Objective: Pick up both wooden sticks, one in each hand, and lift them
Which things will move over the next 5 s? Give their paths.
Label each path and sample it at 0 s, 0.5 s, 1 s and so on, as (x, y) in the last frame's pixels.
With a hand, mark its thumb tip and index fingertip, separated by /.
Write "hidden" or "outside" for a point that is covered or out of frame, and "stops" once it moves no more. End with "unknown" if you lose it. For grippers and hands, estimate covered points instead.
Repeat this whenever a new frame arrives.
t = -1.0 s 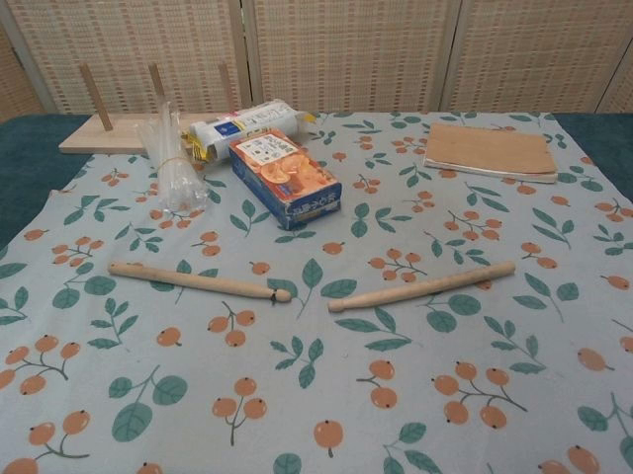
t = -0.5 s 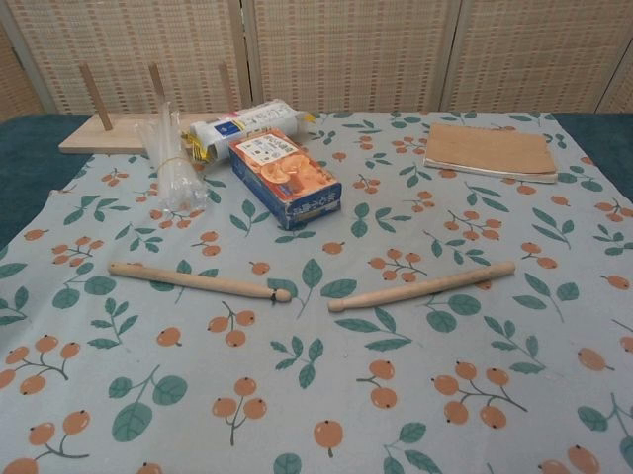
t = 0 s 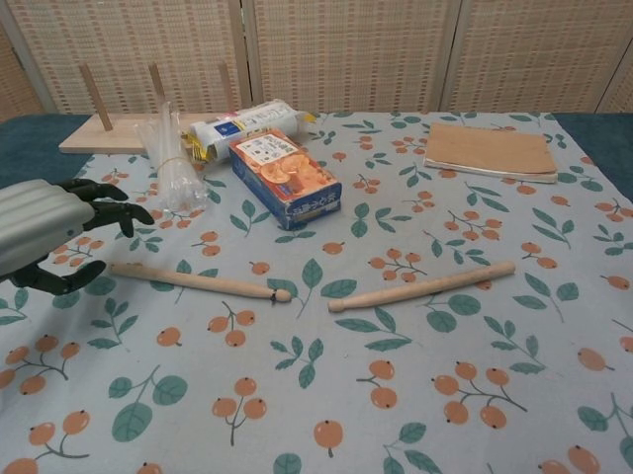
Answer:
wooden drumstick with black ring: (199, 282) (199, 282) (197, 283) (195, 285) (192, 282) (177, 264) (138, 230) (123, 226) (123, 234) (122, 229) (121, 206)
plain wooden drumstick: (423, 287) (423, 287) (423, 287) (423, 287) (423, 287) (423, 287) (423, 287) (423, 287) (436, 301) (432, 290) (422, 269)
left robot hand: (103, 265)/(152, 222) (130, 282)/(178, 239) (139, 287)/(169, 261) (137, 287)/(156, 272) (135, 286)/(150, 271) (122, 272)/(137, 255) (84, 247)/(98, 227) (71, 245)/(85, 225) (70, 250)/(85, 231) (70, 247)/(83, 228) (71, 231)/(83, 211)
right robot hand: outside outside outside outside outside (609, 241)/(576, 180) (519, 276)/(466, 229) (471, 298)/(438, 270) (468, 296)/(454, 282) (469, 292)/(458, 276) (457, 280)/(448, 260)

